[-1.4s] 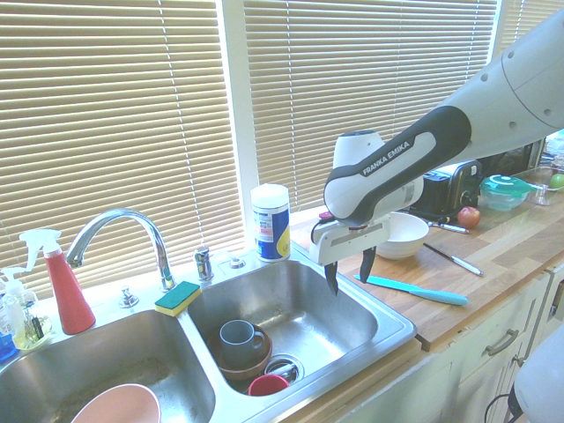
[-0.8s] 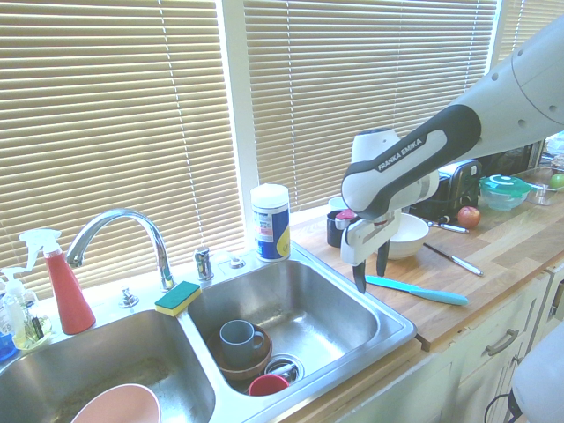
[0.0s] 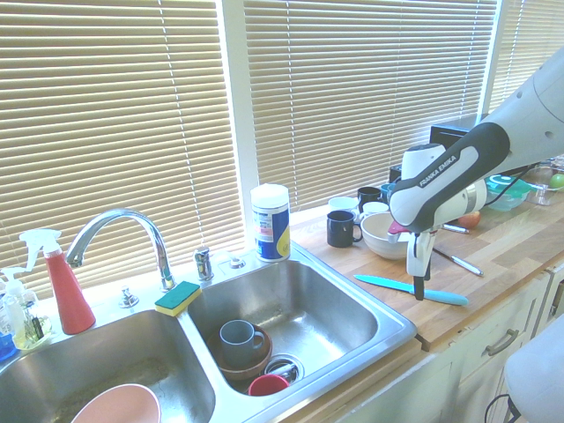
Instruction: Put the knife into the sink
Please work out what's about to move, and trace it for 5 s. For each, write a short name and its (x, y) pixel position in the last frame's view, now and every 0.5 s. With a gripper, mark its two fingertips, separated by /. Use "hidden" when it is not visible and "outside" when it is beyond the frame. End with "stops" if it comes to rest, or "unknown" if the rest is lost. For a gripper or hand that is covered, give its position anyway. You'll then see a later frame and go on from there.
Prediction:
light blue knife: (412, 290) (412, 290) (412, 290) (412, 290) (410, 290) (407, 290) (403, 270) (396, 254) (381, 232) (313, 263) (294, 304)
robot gripper: (420, 300)/(426, 280) (420, 306)/(427, 286) (418, 307)/(426, 288) (415, 304)/(423, 288) (413, 301)/(420, 289) (412, 299)/(418, 290) (406, 277)/(412, 269) (398, 260)/(404, 253) (379, 240)/(388, 232) (310, 271)/(320, 263) (290, 312)/(302, 304)

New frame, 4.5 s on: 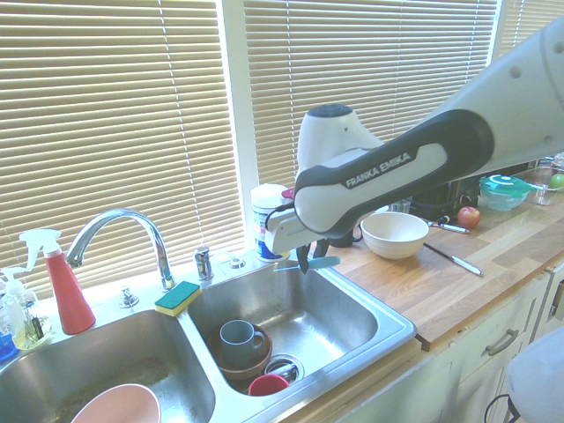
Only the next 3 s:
light blue knife: (308, 265) (293, 306) (285, 326) (285, 332) (291, 345) (288, 354) (286, 361)
robot gripper: (305, 274)/(316, 265) (289, 315)/(301, 306) (281, 334)/(293, 326) (281, 340)/(292, 333) (285, 352)/(295, 345) (280, 358)/(295, 353) (277, 363)/(295, 359)

